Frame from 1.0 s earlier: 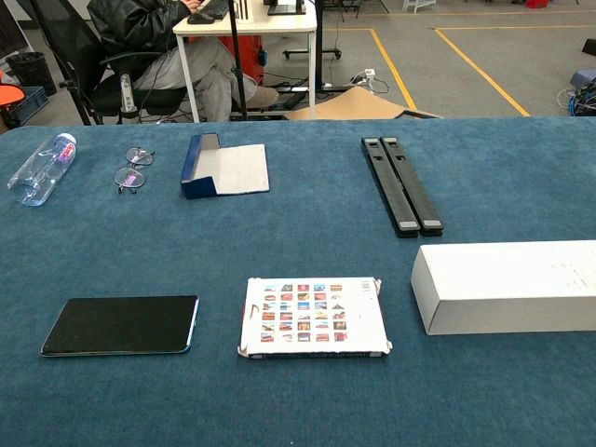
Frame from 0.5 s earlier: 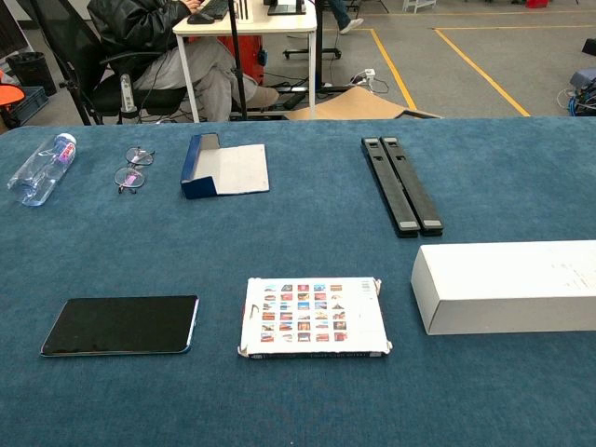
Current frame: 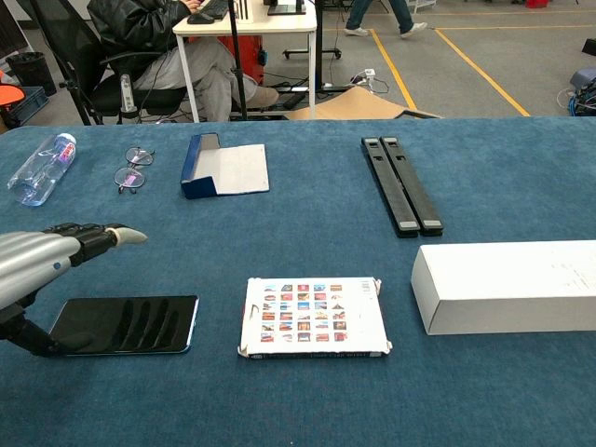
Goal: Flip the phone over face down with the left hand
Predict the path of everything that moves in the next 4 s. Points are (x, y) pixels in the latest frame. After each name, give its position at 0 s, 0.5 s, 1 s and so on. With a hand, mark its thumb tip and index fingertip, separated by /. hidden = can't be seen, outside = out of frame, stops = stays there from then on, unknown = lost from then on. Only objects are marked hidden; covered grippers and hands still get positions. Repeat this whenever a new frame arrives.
light blue smartphone: (125, 325) (125, 325) (125, 324) (126, 321) (125, 319) (111, 325) (114, 306) (131, 295) (131, 295)
left robot hand: (90, 341)/(147, 238) (111, 356)/(163, 261) (115, 358)/(164, 267) (118, 355)/(162, 272) (111, 350)/(160, 286) (76, 334)/(141, 312) (91, 286)/(141, 275) (127, 262)/(163, 207) outside

